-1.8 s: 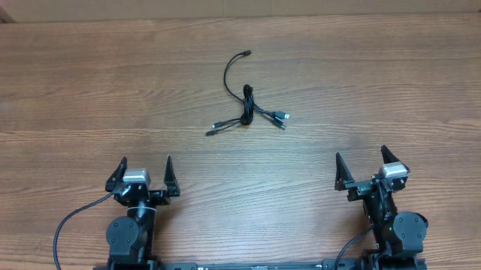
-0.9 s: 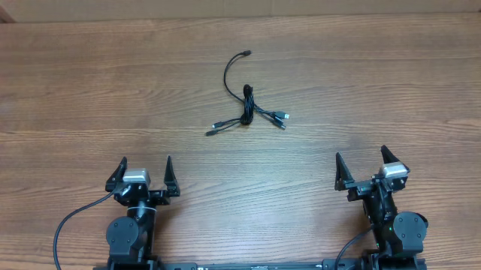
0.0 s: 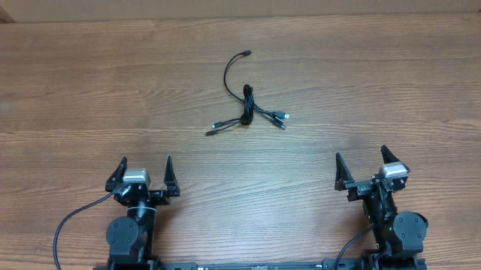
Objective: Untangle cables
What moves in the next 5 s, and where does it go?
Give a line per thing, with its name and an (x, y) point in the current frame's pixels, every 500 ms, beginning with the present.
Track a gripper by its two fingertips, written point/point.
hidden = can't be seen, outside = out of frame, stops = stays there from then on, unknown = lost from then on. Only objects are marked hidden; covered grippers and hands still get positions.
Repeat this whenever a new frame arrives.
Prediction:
black cable bundle: (247, 105) (247, 105) (247, 105) (247, 105) (247, 105) (247, 105) (247, 105) (247, 105) (247, 105) (247, 105) (230, 101)
robot's left gripper: (128, 158)/(168, 157) (128, 158)/(168, 157) (128, 158)/(168, 157) (128, 158)/(168, 157) (128, 158)/(168, 157) (129, 154)/(170, 154) (153, 143)/(198, 176) (179, 134)/(210, 129) (234, 126)/(236, 126) (246, 108)/(257, 108) (233, 100)/(234, 100)

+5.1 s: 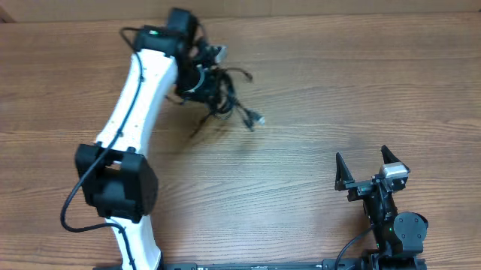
black cable bundle: (225, 100) (171, 117) (179, 126) (184, 131) (184, 131) (189, 136) (200, 147) (212, 157) stops
robot's left gripper: (221, 97)/(223, 98) (162, 113)/(164, 113) (170, 115)/(192, 120) (185, 108)/(186, 108) (189, 109)/(209, 110) (185, 120)/(192, 119) (229, 140)/(234, 141) (210, 166)/(220, 168) (169, 149)/(200, 144) (170, 134)/(174, 130) (168, 134)/(179, 127)
robot's right gripper: (345, 152)/(387, 142) (345, 152)/(386, 142) (345, 152)/(386, 142) (345, 152)/(386, 142) (345, 152)/(386, 142) (345, 152)/(386, 142) (345, 152)/(386, 142) (345, 152)/(386, 142) (345, 152)/(386, 142) (328, 162)/(356, 150) (314, 114)/(339, 117)

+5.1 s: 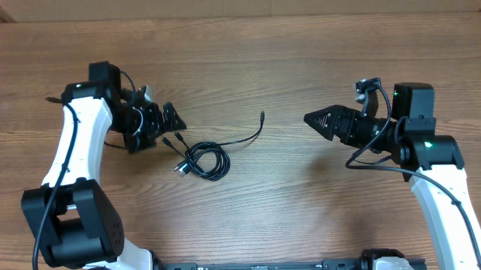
black cable bundle: (209, 156) (211, 152) (219, 142) (217, 138) (213, 138) (216, 140) (214, 140) (210, 137) stops
robot's left gripper: (158, 142)/(185, 125) (192, 152)/(193, 152) (207, 132)/(208, 132) (204, 132)/(204, 131) (190, 132)/(191, 131) (203, 130)/(204, 130) (197, 133)/(198, 133) (191, 134)/(192, 134) (188, 133)/(188, 133) stops
robot's right gripper: (308, 118)/(328, 122) (252, 150)/(271, 149) (235, 147)/(251, 149) (236, 142)/(236, 142) (226, 148)/(237, 145) (227, 147)/(239, 147) (229, 148)/(236, 148) (230, 148)/(230, 148) (226, 127)/(226, 127) (250, 146)/(266, 149) (248, 139)/(248, 139)

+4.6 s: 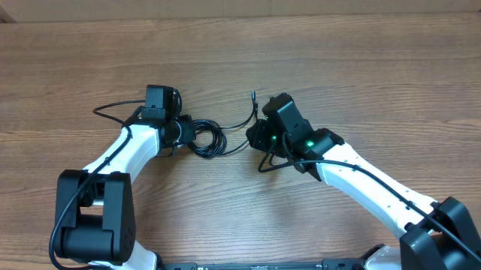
black cable bundle: (210, 137) (210, 136) (210, 135) (211, 135) (212, 136) (210, 134) (210, 135) (210, 135) (207, 133) (213, 138) (220, 142)
robot's left gripper: (186, 132)/(187, 132) (186, 132)/(187, 132) (186, 131)/(187, 131) (186, 130)/(187, 130) (186, 130)/(187, 130) (186, 130)/(187, 130) (185, 130)/(187, 130) (185, 130)/(187, 129) (185, 130)/(186, 129) (203, 133)/(203, 133) (211, 132)/(211, 132)
robot's right gripper: (250, 138)/(260, 140) (253, 148)/(253, 148) (226, 120)/(241, 124) (254, 133)/(254, 133) (285, 146)/(285, 146) (249, 120)/(255, 121) (220, 139)/(231, 138) (222, 140)/(226, 139) (217, 133)/(217, 133) (225, 133)/(238, 128) (230, 152)/(238, 148)

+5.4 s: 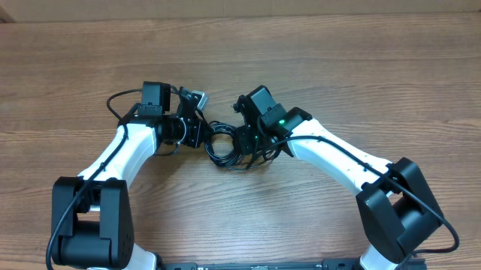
black cable bundle: (225, 145) (225, 145) (225, 145) (216, 141) (207, 136) (209, 134) (210, 131) (216, 129) (222, 128) (224, 126) (220, 125)
robot's left gripper: (211, 131)/(211, 131) (211, 131)/(211, 131) (211, 131)/(211, 131) (211, 131)/(211, 131) (188, 127)/(188, 127) (190, 126)/(190, 126) (189, 126)/(190, 126) (196, 123)/(196, 123) (207, 120)/(207, 120) (203, 120)/(203, 120) (199, 123)/(199, 123)
robot's right gripper: (236, 149)/(246, 145) (231, 150)/(236, 148) (233, 144)/(239, 140) (226, 158)/(231, 155) (219, 128)/(219, 128) (255, 119)/(255, 119) (259, 148)/(266, 150) (240, 139)/(253, 148) (262, 127)/(269, 133) (267, 140)/(278, 150) (242, 133)/(256, 150)

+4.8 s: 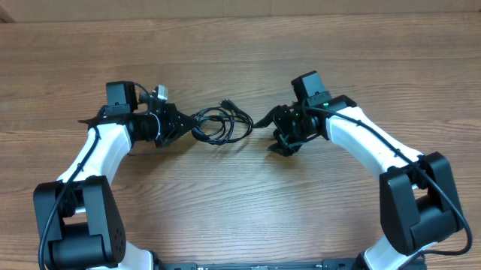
black cable bundle: (219, 124) (222, 125) (220, 128) (218, 127) (218, 128) (216, 128) (215, 131) (217, 139) (216, 148) (215, 152) (215, 153)
robot's left gripper: (196, 122)/(196, 122) (204, 122)/(204, 122) (197, 123)/(197, 123) (201, 122)/(201, 122) (200, 124)/(200, 124) (196, 122)/(196, 122) (197, 123)/(197, 123) (199, 132)/(199, 132) (180, 155)/(192, 136) (171, 150)/(195, 137) (173, 137)/(183, 131)
robot's right gripper: (254, 134)/(269, 151) (250, 134)/(255, 141) (283, 144)/(283, 144) (246, 150)/(255, 160) (260, 153)/(260, 153) (272, 139)/(272, 139) (265, 154)/(265, 154) (246, 153)/(246, 153) (266, 145)/(287, 159) (241, 147)/(266, 157) (233, 145)/(260, 151)

